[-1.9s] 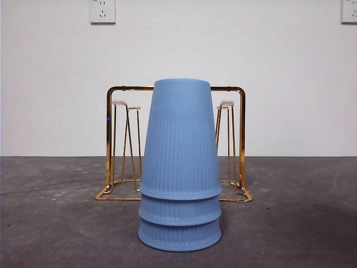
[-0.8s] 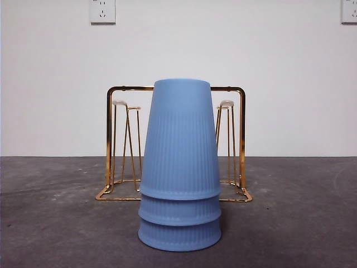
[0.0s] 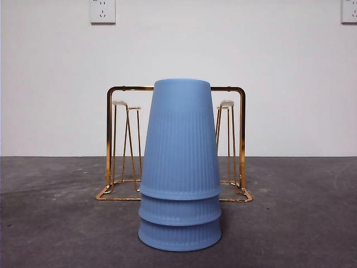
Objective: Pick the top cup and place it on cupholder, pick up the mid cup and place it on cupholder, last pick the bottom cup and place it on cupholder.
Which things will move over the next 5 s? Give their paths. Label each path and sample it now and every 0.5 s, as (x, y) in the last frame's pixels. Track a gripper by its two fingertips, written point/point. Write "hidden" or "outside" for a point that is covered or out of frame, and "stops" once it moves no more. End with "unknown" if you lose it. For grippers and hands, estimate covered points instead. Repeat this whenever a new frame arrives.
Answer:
blue ribbed cup: (181, 140) (181, 140) (181, 140) (181, 140) (181, 140) (176, 91) (205, 17) (233, 62) (228, 127) (226, 137) (226, 137)
right gripper: outside (291, 0)/(314, 9) (177, 16)/(214, 57) (159, 70)/(206, 89) (157, 91)/(199, 98) (153, 42)/(196, 55) outside (221, 40)/(254, 46) (209, 95)/(241, 97) (208, 86)/(242, 94) (251, 0)/(280, 7)

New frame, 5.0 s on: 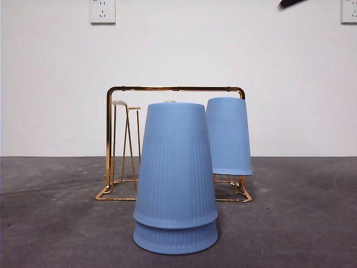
blue ribbed cup: (176, 166) (176, 166) (176, 166) (176, 166) (175, 165) (175, 149) (165, 94) (124, 42) (109, 51) (113, 115) (114, 134)
left gripper: outside (47, 34)/(84, 0) (118, 73)/(165, 44) (149, 114)/(205, 103) (154, 120)/(203, 119) (151, 106)/(199, 105) (144, 68)/(192, 58) outside (91, 48)/(127, 45) (97, 89)/(132, 87) (96, 116)/(131, 112)

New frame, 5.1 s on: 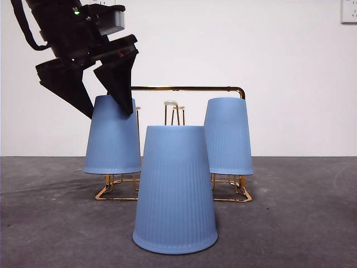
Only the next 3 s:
blue ribbed cup: (175, 190) (175, 190) (175, 190) (175, 190) (177, 184) (170, 39) (171, 83)
left gripper: (95, 119)/(131, 114) (58, 30)/(95, 8) outside outside outside outside outside
right gripper: outside (288, 0)/(318, 39) (188, 44)/(237, 84) (143, 133)/(203, 147) (146, 146)/(197, 149) (148, 9)/(186, 18) (151, 59)/(187, 65)

